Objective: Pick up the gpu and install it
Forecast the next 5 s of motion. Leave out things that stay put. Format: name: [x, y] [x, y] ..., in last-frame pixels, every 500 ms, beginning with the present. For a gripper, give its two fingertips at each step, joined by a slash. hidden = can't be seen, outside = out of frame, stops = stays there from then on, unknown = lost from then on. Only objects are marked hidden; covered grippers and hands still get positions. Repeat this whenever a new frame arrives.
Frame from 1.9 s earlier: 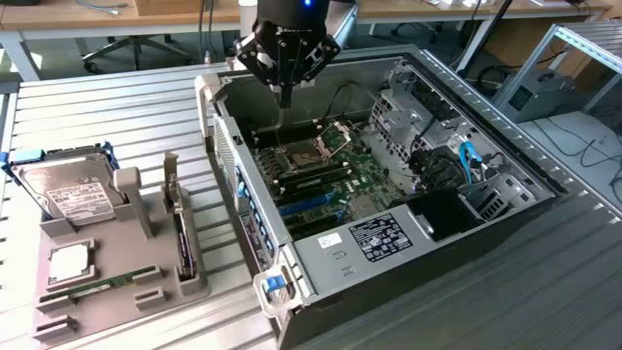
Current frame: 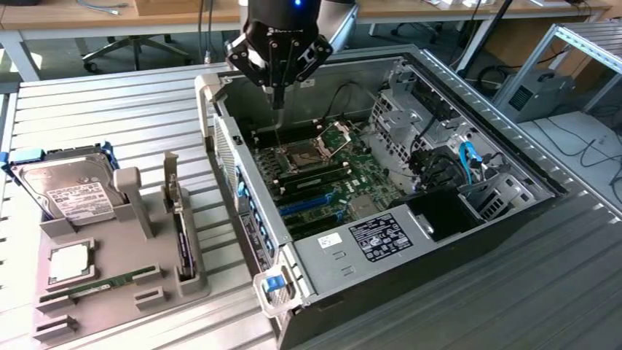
gripper: [277, 105]/[277, 105] [275, 105]/[275, 105] [272, 106]/[272, 106] [269, 106]/[269, 106] [266, 107]/[265, 107] [264, 107]/[263, 107] [261, 108]/[260, 108] [259, 108]/[259, 108] [257, 108]/[257, 108] stops

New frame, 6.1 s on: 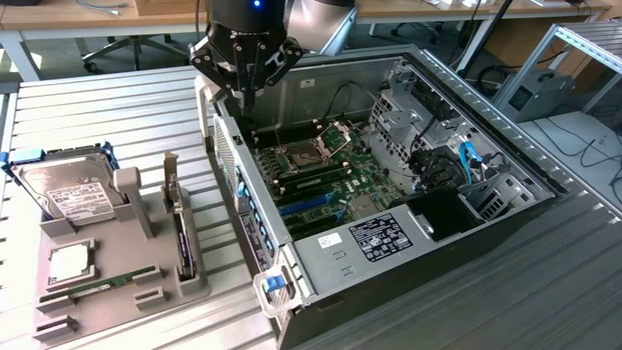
gripper: [249, 110]/[249, 110] [247, 110]/[247, 110] [246, 110]/[245, 110] [244, 111]/[244, 111] [243, 111]/[242, 111] [241, 111]/[241, 111] [240, 111]/[240, 111] [239, 112]/[238, 112] [237, 112]/[236, 112] stops

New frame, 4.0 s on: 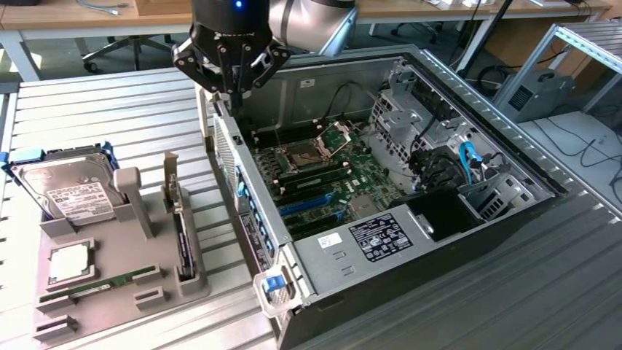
gripper: [237, 112]/[236, 112] [236, 112]/[235, 112] [234, 113]/[233, 113] [231, 113]/[230, 113] [228, 114]/[227, 114] [225, 114]/[224, 114] [222, 115]/[222, 115] [220, 115]/[219, 115] [217, 115]/[217, 116] [214, 116]/[214, 116] [211, 117]/[210, 117]

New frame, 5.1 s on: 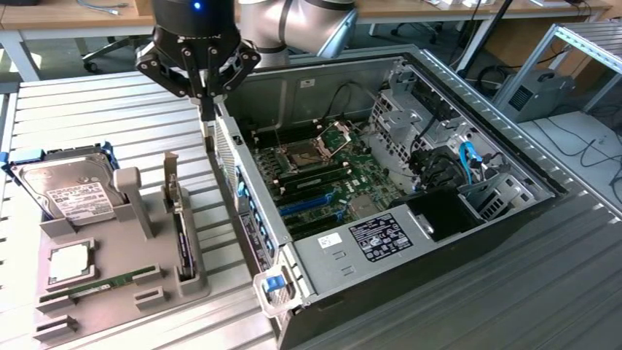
gripper: [210, 117]/[210, 117] [208, 117]/[207, 117] [206, 118]/[205, 118] [203, 118]/[203, 118] [201, 118]/[201, 118] [199, 119]/[198, 119] [197, 119]/[196, 119] [195, 120]/[194, 120] stops

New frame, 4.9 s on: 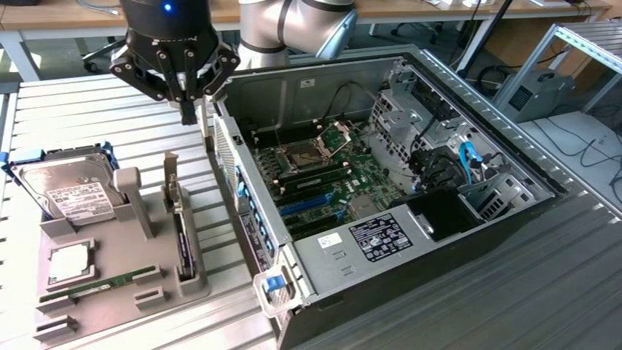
gripper: [191, 120]/[191, 120] [190, 121]/[190, 121] [189, 121]/[189, 121] [190, 122]/[189, 123] [191, 125]/[190, 125] [191, 128]/[191, 128] [192, 130]/[191, 130] stops

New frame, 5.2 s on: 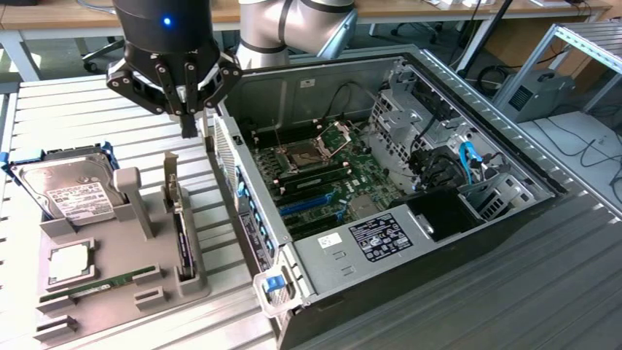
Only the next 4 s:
gripper: [192, 133]/[191, 133] [192, 134]/[191, 134] [191, 135]/[190, 135] [187, 136]/[187, 136] [183, 137]/[182, 137] [179, 138]/[179, 138] [174, 139]/[174, 139] [172, 140]/[171, 140] [171, 145]/[170, 145]

